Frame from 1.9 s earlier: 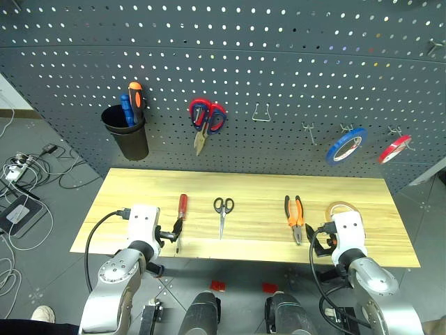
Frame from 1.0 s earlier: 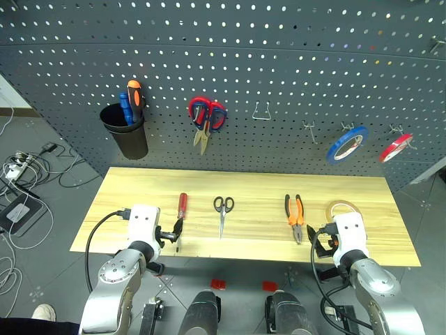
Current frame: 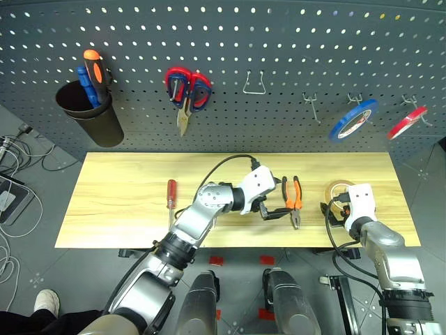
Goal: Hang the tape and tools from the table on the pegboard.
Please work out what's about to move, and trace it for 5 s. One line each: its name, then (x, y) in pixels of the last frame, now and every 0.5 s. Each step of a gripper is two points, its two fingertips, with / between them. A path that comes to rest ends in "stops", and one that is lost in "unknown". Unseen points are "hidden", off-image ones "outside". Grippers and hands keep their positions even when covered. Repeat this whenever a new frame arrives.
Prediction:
yellow tape roll: (341, 195) (343, 188) (344, 187) (345, 185) (334, 164) (323, 144) (318, 140) (308, 134) (304, 132) (304, 124) (307, 120)
orange and black pliers: (293, 200) (294, 194) (294, 193) (295, 196) (294, 203) (293, 211) (293, 211) (293, 211) (293, 211) (293, 205) (295, 202)
small black-handled scissors: (216, 199) (212, 192) (212, 191) (215, 193) (217, 200) (220, 208) (220, 208) (220, 208) (220, 208) (218, 204) (217, 201)
red-handled screwdriver: (171, 204) (167, 199) (166, 198) (169, 200) (173, 207) (176, 214) (176, 214) (176, 214) (176, 214) (174, 209) (172, 206)
left gripper: (281, 181)/(293, 209) (293, 180)/(304, 210) (293, 176)/(303, 205) (293, 169)/(303, 199) (277, 149)/(295, 178) (261, 129)/(286, 156) (268, 131)/(291, 158) (266, 134)/(290, 161) (245, 180)/(264, 205) (237, 194)/(253, 219) (236, 195)/(253, 220)
right gripper: (321, 202)/(355, 200) (322, 196)/(352, 194) (331, 194)/(344, 193) (331, 193)/(338, 192) (314, 177)/(322, 173) (298, 160)/(306, 154) (295, 154)/(304, 148) (289, 169)/(314, 153) (287, 196)/(319, 186) (286, 200)/(317, 194) (287, 199)/(312, 195)

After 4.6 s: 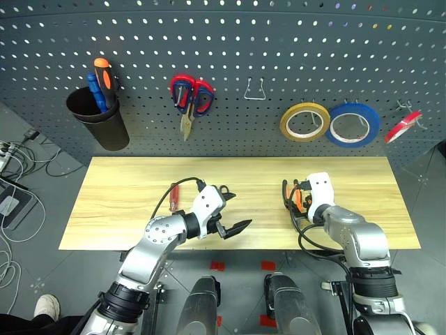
yellow tape roll: (305, 122) (307, 119) (310, 116) (310, 119) (312, 126) (311, 133) (312, 134) (314, 135) (312, 134) (311, 134) (314, 125)
orange and black pliers: (293, 204) (295, 201) (297, 199) (292, 176) (281, 140) (270, 88) (269, 61) (262, 77) (268, 90) (270, 92) (270, 79)
red-handled screwdriver: (173, 208) (172, 206) (172, 204) hidden hidden (181, 215) (180, 215) (180, 215) hidden hidden (177, 205)
left gripper: (236, 195)/(252, 220) (236, 195)/(253, 220) (236, 195)/(253, 220) (231, 184)/(252, 208) (220, 167)/(248, 188) (208, 128)/(242, 145) (218, 107)/(250, 120) (219, 112)/(247, 126) (210, 132)/(244, 144) (200, 158)/(240, 167) (192, 199)/(229, 205)
right gripper: (286, 200)/(316, 195) (288, 199)/(311, 195) (290, 198)/(307, 196) (282, 178)/(301, 174) (269, 145)/(293, 137) (255, 99)/(285, 84) (253, 74)/(286, 59) (246, 82)/(279, 70) (247, 117)/(282, 100) (253, 165)/(281, 141) (254, 209)/(270, 181)

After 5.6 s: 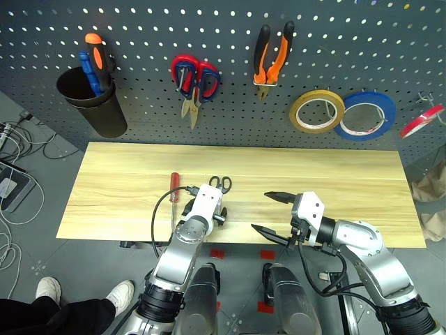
yellow tape roll: (317, 111) (322, 107) (319, 105) (316, 112) (313, 125) (310, 137) (310, 138) (310, 138) (311, 138) (310, 135) (315, 121)
orange and black pliers: (270, 61) (272, 54) (271, 52) (269, 62) (269, 79) (268, 97) (268, 97) (268, 97) (267, 97) (267, 94) (272, 74)
small black-handled scissors: (220, 194) (220, 191) (216, 192) (210, 179) (204, 154) (199, 128) (199, 129) (201, 126) (206, 122) (205, 120) (199, 104)
red-handled screwdriver: (174, 199) (173, 196) (171, 196) (173, 201) (177, 209) (181, 216) (181, 216) (181, 216) (181, 216) (180, 215) (177, 204)
left gripper: (191, 202)/(226, 209) (206, 198)/(224, 201) (210, 199)/(216, 201) (203, 185)/(208, 188) (195, 161)/(201, 164) (188, 136)/(194, 140) (186, 138)/(194, 142) (180, 139)/(196, 148) (168, 150)/(197, 161) (145, 194)/(186, 194) (146, 191)/(184, 190)
right gripper: (251, 225)/(264, 194) (249, 221)/(263, 191) (250, 217)/(264, 187) (252, 205)/(268, 176) (255, 187)/(275, 159) (259, 169)/(282, 143) (258, 168)/(282, 143) (259, 169)/(283, 144) (257, 175)/(280, 150) (244, 196)/(264, 169) (233, 195)/(251, 170)

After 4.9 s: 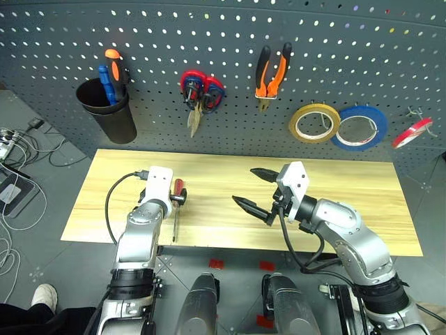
yellow tape roll: (314, 123) (320, 112) (321, 109) (322, 110) (319, 124) (318, 136) (318, 137) (316, 134) stops
orange and black pliers: (271, 77) (275, 61) (275, 57) (275, 57) (275, 76) (278, 88) (276, 89) stops
small black-handled scissors: (200, 106) (197, 93) (194, 92) (191, 92) (201, 103) (209, 114) (207, 116) (206, 116) (203, 115) (205, 116) (207, 116)
red-handled screwdriver: (177, 205) (175, 198) (173, 196) (170, 179) (156, 123) (107, 37) (112, 44) (115, 71) (109, 90) (109, 88) (111, 87)
left gripper: (144, 191)/(184, 191) (151, 188)/(186, 188) (168, 187)/(179, 187) (171, 172)/(177, 174) (152, 121)/(161, 123) (102, 41)/(113, 41) (107, 49)/(118, 49) (109, 77)/(124, 76) (93, 89)/(133, 86) (100, 92)/(161, 89) (116, 108)/(187, 108)
right gripper: (232, 196)/(250, 170) (234, 193)/(254, 168) (234, 191)/(253, 166) (240, 186)/(258, 162) (244, 156)/(267, 132) (236, 113)/(267, 89) (231, 112)/(262, 90) (225, 139)/(251, 115) (225, 145)/(251, 120) (234, 153)/(259, 128) (246, 170)/(270, 145)

